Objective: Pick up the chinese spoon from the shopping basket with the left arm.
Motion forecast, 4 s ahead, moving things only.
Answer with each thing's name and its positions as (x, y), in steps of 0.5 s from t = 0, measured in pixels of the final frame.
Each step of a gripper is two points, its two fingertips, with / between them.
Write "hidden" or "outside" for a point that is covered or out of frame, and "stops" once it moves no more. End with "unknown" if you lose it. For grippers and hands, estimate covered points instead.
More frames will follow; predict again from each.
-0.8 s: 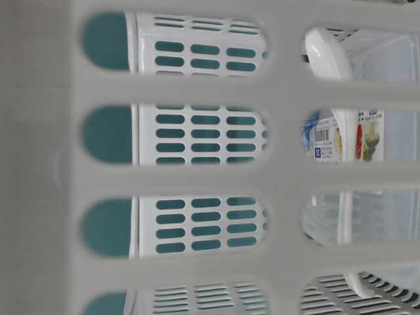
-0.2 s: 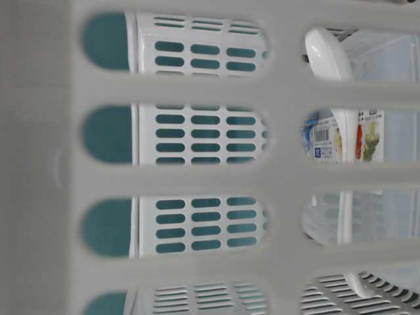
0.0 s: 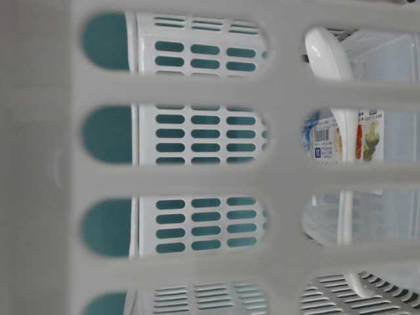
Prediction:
white chinese spoon: (341, 148) (341, 148) (342, 148) (344, 148) (300, 153) (77, 172) hidden hidden (71, 172)
black robot gripper: outside (168, 201)/(175, 211) (264, 179)/(290, 198) (343, 163)/(382, 186) (344, 172)/(367, 182) outside outside outside outside

